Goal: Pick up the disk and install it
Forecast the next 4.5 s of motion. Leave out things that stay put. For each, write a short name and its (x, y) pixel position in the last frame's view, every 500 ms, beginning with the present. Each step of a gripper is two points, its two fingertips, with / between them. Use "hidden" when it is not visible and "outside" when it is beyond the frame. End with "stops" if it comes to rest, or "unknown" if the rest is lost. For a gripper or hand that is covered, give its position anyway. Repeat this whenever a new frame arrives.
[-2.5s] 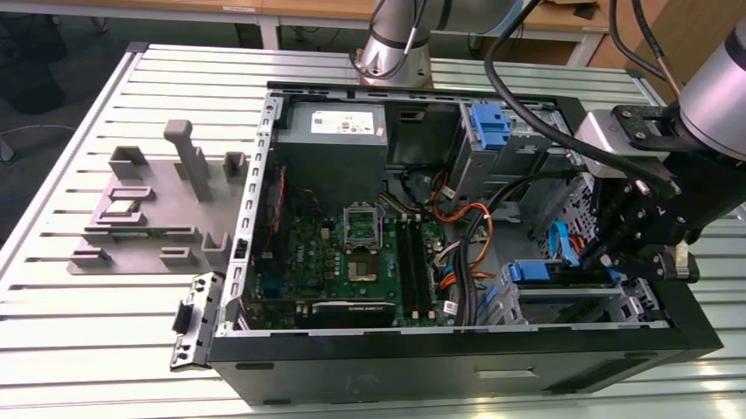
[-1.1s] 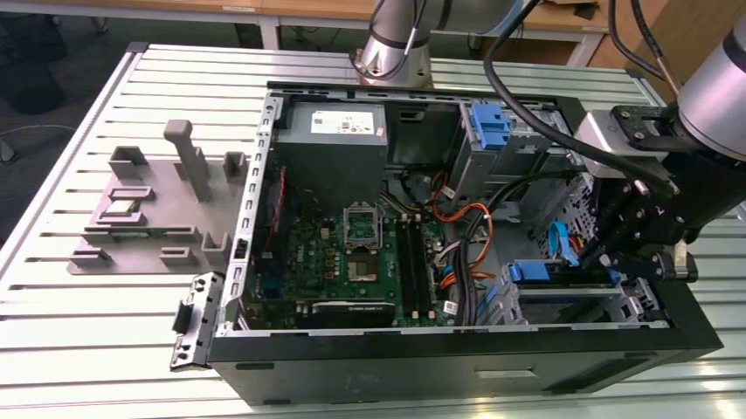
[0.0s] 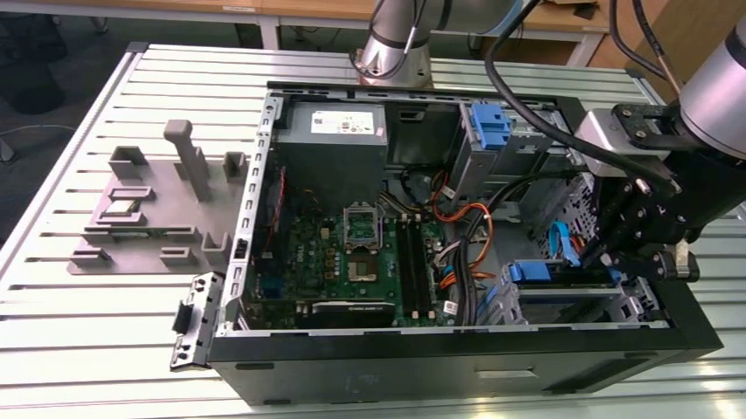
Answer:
black robot gripper: (579, 261)/(585, 268) (578, 261)/(584, 268) (577, 262)/(583, 269) (577, 262)/(583, 269) (577, 263)/(583, 270) (581, 257)/(587, 266) (586, 251)/(593, 261) (589, 246)/(596, 258) stops

